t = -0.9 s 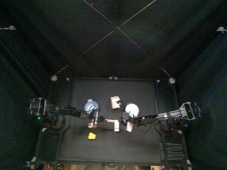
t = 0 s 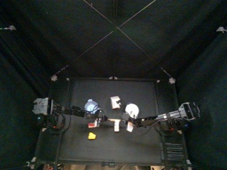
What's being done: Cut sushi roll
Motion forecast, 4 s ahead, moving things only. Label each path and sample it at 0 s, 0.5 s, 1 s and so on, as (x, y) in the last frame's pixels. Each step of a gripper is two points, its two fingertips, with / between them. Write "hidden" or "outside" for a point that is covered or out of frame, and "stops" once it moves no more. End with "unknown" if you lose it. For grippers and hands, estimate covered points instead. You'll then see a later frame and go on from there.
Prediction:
right gripper: (120, 120)/(121, 121) (120, 121)/(120, 123) (120, 122)/(120, 124) (120, 122)/(120, 124) (119, 121)/(120, 125) (118, 121)/(119, 126) (117, 120)/(117, 125) (115, 119)/(116, 123) (115, 117)/(115, 121)

